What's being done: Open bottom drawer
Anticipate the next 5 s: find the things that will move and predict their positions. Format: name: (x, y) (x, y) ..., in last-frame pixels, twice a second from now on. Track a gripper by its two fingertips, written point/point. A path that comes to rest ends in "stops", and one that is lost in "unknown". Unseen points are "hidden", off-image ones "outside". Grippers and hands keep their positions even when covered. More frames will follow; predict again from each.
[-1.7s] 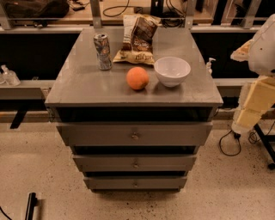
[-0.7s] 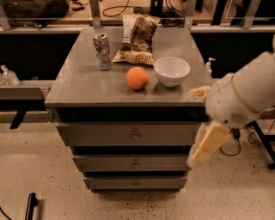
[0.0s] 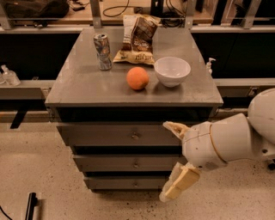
white gripper with yellow fingers: (164, 124)/(163, 199) (186, 125)/(197, 196) (207, 134)/(224, 202) (200, 134)/(221, 200) (192, 145)/(213, 205) (184, 162)/(202, 212) (176, 179)/(192, 218) (175, 176)/(187, 218) (176, 176)/(184, 218) (175, 179)/(182, 218) (171, 181)/(177, 218)

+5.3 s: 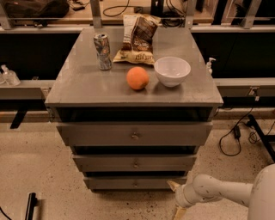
white gripper with yellow fingers: (168, 182)/(174, 218) (166, 179)/(171, 218) (166, 175)/(169, 213) (167, 173)/(169, 208) (167, 172)/(168, 205) (166, 174)/(165, 202) (164, 177)/(163, 199) (163, 182)/(164, 199) (165, 183)/(168, 210) (166, 178)/(170, 218) (162, 175)/(166, 213)

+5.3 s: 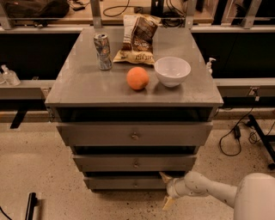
white gripper with yellow fingers: (160, 173)/(164, 210) (160, 173)/(162, 205) (159, 174)/(158, 196) (159, 175)/(158, 189) (159, 176)/(159, 186) (159, 178)/(159, 186) (159, 178)/(159, 186) (158, 178)/(158, 191) (159, 173)/(160, 204) (160, 172)/(161, 205) (159, 176)/(160, 206)

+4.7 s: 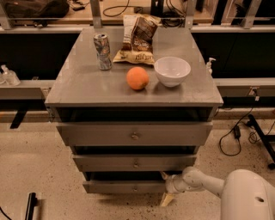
white gripper with yellow fingers: (161, 171)/(162, 206) (158, 177)/(159, 204) (158, 180)/(157, 198) (157, 184)/(157, 195) (157, 185)/(158, 194) (157, 185)/(157, 195) (157, 185)/(158, 206) (157, 179)/(162, 213) (157, 179)/(162, 213) (157, 183)/(159, 211) (157, 189)/(158, 206)

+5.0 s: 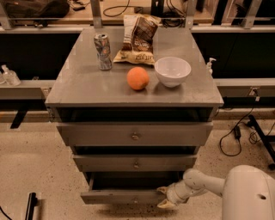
white gripper with yellow fingers: (157, 189)/(158, 206) (157, 196)/(158, 205) (157, 198)/(158, 205) (156, 198)/(157, 205) (154, 197)/(159, 214) (156, 186)/(164, 218) (158, 183)/(164, 215) (158, 186)/(160, 198) (159, 189)/(160, 191) (157, 190)/(157, 193) (153, 191)/(154, 193)

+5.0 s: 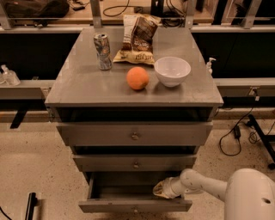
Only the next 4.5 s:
white gripper with yellow fingers: (153, 191)/(154, 193) (153, 191)/(153, 194) (152, 192)/(153, 195) (151, 193)/(152, 196) (152, 194)/(153, 197) (152, 196)/(153, 199) (153, 197)/(153, 200) (152, 197)/(153, 200) stops

